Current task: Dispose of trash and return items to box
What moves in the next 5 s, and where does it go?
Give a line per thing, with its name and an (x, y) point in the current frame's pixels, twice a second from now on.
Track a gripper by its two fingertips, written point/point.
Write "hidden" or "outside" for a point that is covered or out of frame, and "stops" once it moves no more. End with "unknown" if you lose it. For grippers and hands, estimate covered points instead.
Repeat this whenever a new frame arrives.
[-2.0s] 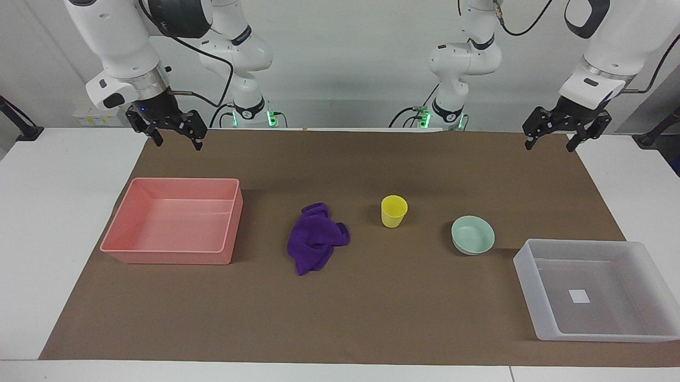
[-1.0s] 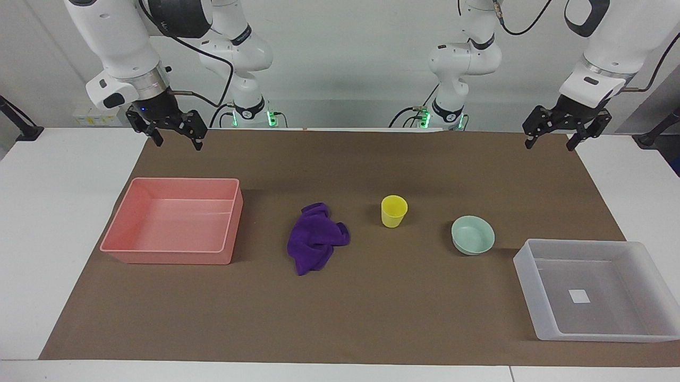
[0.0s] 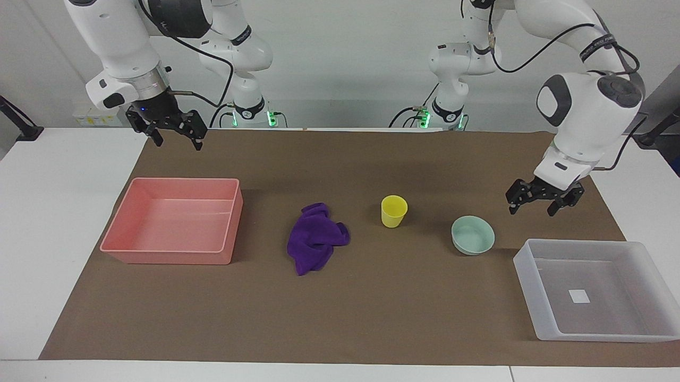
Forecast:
purple cloth: (317, 239) (317, 239) (317, 239) (317, 239) (317, 239) (317, 239) (317, 239) (316, 239) (314, 242) (299, 239) (274, 215)
mint green bowl: (473, 235) (473, 235) (472, 235) (476, 235) (513, 232) (552, 248) (584, 278) (590, 282) (583, 286) stops
robot's left gripper: (515, 210)/(551, 212) (488, 231)/(519, 231) (474, 238)/(497, 238) (488, 240)/(489, 240) (526, 230)/(526, 230) (573, 248)/(573, 248) (604, 275)/(604, 275) (609, 281)/(609, 281) (599, 283)/(601, 283) (593, 277)/(621, 274) (519, 235)/(552, 237)
robot's right gripper: (162, 143)/(198, 147) (162, 143)/(198, 147) (162, 143)/(198, 147) (161, 150)/(197, 154) (203, 181)/(239, 182) (269, 217)/(301, 215) (301, 236)/(331, 231) (299, 239)/(328, 232) (306, 238)/(313, 237) (294, 223)/(296, 222) (277, 194)/(278, 194)

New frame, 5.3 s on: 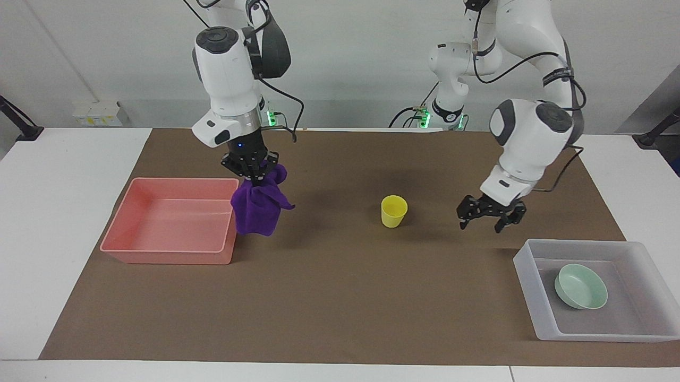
purple cloth: (260, 203) (199, 207) (172, 217) (180, 226) (189, 229) stops
yellow cup: (394, 211) (394, 211) (395, 212) (411, 218) (476, 229) (552, 243) (588, 266) (584, 276) stops
robot's left gripper: (465, 228)/(497, 231) (400, 216)/(430, 221) (393, 213)/(412, 217) (417, 221)/(419, 221) (492, 229)/(494, 230) (583, 238)/(584, 238) (608, 263)/(609, 263) (600, 276)/(601, 276) (590, 273)/(611, 271) (553, 233)/(588, 235) (510, 192)/(546, 195)
robot's right gripper: (257, 185)/(258, 185) (194, 188)/(196, 188) (162, 203)/(164, 204) (175, 219)/(176, 219) (176, 223)/(192, 223) (187, 214)/(218, 217) (176, 181)/(210, 186) (157, 148)/(193, 153) (153, 143)/(190, 147) stops

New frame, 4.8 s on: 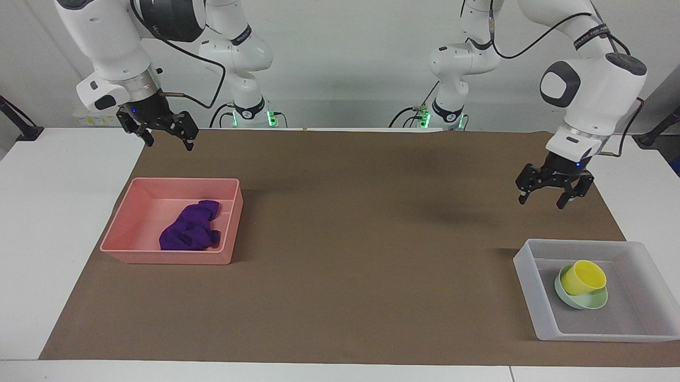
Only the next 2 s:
robot's left gripper: (525, 203)/(561, 207) (501, 184)/(538, 187) (510, 168)/(549, 172) (510, 167)/(548, 170) (519, 159)/(558, 162)

